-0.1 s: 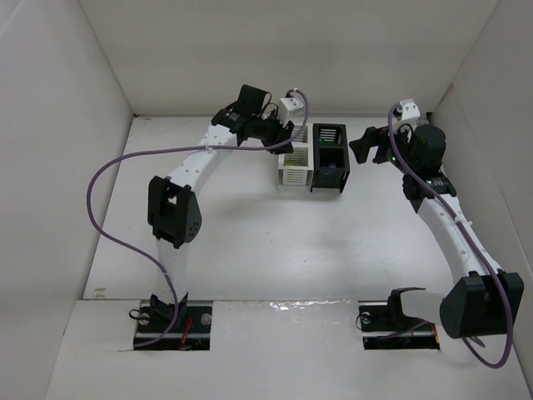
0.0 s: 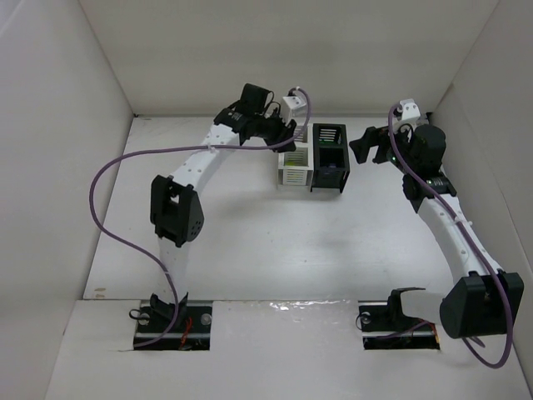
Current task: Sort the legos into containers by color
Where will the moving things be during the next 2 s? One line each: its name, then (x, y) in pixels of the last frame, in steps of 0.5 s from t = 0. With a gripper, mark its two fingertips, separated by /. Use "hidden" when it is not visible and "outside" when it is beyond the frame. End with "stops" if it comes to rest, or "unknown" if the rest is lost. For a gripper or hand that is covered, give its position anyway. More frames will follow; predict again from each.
robot's left gripper: (294, 146)/(296, 149) (298, 153)/(301, 156) (293, 140)/(309, 157) (208, 118)/(235, 133) unknown
robot's right gripper: (350, 142)/(375, 135) (350, 142)/(375, 135) (350, 142)/(375, 135) (367, 140)/(393, 139) unknown

